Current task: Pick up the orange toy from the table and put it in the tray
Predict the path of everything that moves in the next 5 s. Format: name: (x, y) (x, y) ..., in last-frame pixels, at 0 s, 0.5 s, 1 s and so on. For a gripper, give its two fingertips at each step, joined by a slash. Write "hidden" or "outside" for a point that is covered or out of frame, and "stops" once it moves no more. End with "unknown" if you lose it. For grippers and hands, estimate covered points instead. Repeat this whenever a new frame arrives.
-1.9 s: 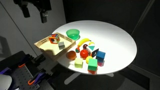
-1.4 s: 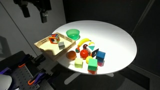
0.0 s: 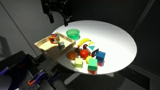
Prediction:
gripper: (66, 26)/(53, 23) (75, 34)/(63, 30) (76, 35)/(64, 32) (76, 36)/(64, 32) (78, 37)/(67, 34) (76, 42)/(66, 38) (77, 46)/(67, 43) (76, 49)/(66, 46) (76, 51)/(66, 48) (77, 52)/(67, 50) (77, 52)/(67, 50)

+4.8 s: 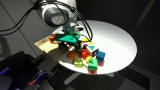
orange toy fruit: (72, 55) (72, 55) (72, 55) (72, 55) (72, 55) (72, 55) (71, 52) (71, 47) (70, 44) (69, 41) (68, 39)
gripper: (77, 52)/(67, 50) (76, 52)/(66, 50) (77, 52)/(67, 50) (77, 53)/(68, 51) (77, 54)/(67, 51) (76, 54)/(69, 52) (75, 53)/(68, 51) (75, 47)/(68, 46) (74, 41)/(66, 40) (72, 37)/(65, 36) (71, 38)/(65, 37)

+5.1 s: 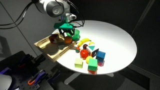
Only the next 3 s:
gripper: (71, 38)/(65, 38) (72, 39)/(64, 38) (71, 41)/(62, 39) (67, 42)/(58, 40) (64, 41)/(54, 38) (61, 38)/(53, 35) (62, 35)/(54, 33)

